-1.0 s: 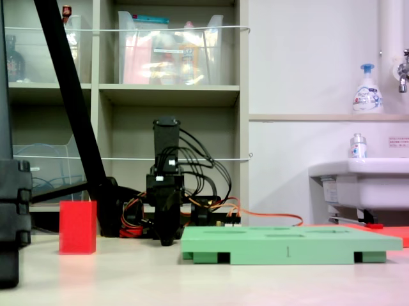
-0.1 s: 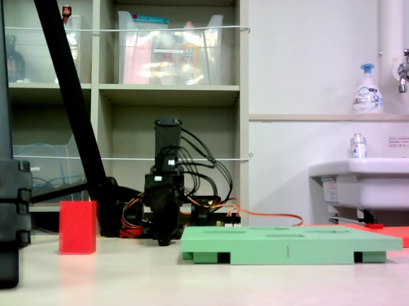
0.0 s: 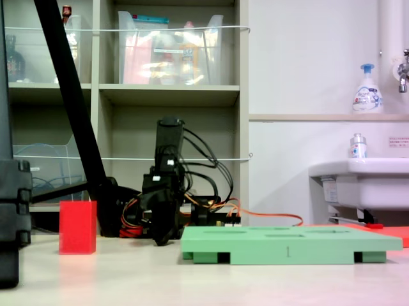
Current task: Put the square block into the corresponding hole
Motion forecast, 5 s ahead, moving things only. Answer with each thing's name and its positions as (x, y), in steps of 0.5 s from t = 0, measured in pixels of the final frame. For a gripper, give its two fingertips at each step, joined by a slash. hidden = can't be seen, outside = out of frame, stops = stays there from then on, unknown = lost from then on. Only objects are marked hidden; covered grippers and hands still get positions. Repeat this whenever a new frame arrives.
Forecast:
red square block: (78, 228) (78, 228) (78, 228) (78, 228) (78, 228) (78, 228) (85, 218) (96, 203) (134, 186) (213, 166) (253, 175)
black robot gripper: (158, 243)/(162, 244) (110, 221)/(148, 234) (93, 177)/(140, 195) (60, 177)/(122, 202) (40, 184)/(109, 212) (34, 196)/(104, 221) (46, 198)/(109, 218) (71, 192)/(119, 206) (116, 184)/(157, 191) (192, 170)/(233, 170) (230, 180)/(272, 176)

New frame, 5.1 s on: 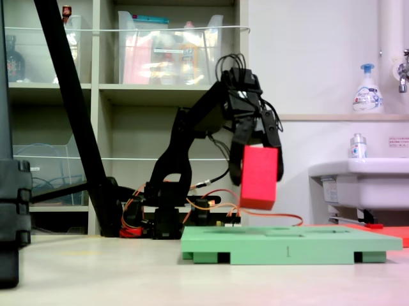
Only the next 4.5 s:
red square block: (259, 178) (287, 200) (286, 211) (285, 222) (284, 231) stops
black robot gripper: (236, 184)/(278, 179) (263, 207)/(306, 200) (262, 211)/(305, 204) (260, 214)/(304, 207) (250, 208)/(300, 204) (201, 136)/(269, 151) (148, 92)/(207, 115) (134, 167)/(165, 179) (157, 237)/(162, 238) (158, 244)/(162, 244)

